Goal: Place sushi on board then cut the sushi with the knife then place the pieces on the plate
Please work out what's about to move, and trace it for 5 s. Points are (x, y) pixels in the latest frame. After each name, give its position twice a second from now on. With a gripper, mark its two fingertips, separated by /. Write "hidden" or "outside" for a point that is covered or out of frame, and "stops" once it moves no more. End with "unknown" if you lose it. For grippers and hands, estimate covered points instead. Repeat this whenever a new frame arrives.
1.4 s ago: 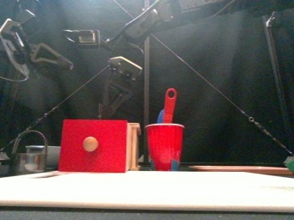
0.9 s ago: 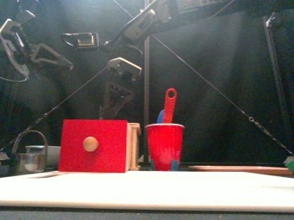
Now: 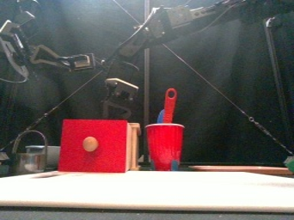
green toy sushi roll: hidden hidden (116, 91) (157, 90) (184, 121) (174, 138) (169, 145) (172, 152) (175, 158) (176, 161) (176, 163)
left gripper: (72, 69)/(71, 67) (72, 70)/(71, 69) (72, 73)/(71, 70) (73, 73)/(72, 71) (73, 72)/(72, 70) (73, 74)/(72, 71) (73, 75)/(72, 72) (73, 76)/(72, 74) (73, 78)/(71, 75) (72, 79)/(71, 77) (75, 68)/(73, 66)
right gripper: (104, 139)/(109, 137) (107, 114)/(110, 114) (122, 81)/(121, 84) (164, 78)/(159, 81) (191, 112)/(187, 113) (180, 133)/(179, 131) (179, 143)/(179, 139) (175, 150)/(179, 143) (178, 136)/(182, 130) (189, 110)/(188, 107) (200, 100)/(197, 98)

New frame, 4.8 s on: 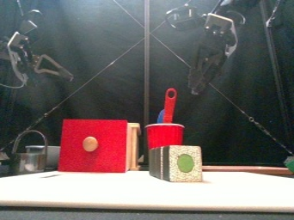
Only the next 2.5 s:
red drawer with wooden knob: (95, 146) (95, 146) (95, 146) (97, 146) (101, 147) (102, 147)
left gripper: (72, 80)/(71, 78) (86, 78)/(84, 77) (99, 113)/(96, 113) (102, 135)/(98, 135) (112, 141)/(108, 140) (130, 118)/(127, 118)
right gripper: (195, 94)/(192, 93) (201, 106)/(198, 104) (200, 112)/(197, 111) (200, 116)/(197, 115) (201, 119)/(198, 118) (194, 104)/(191, 103)

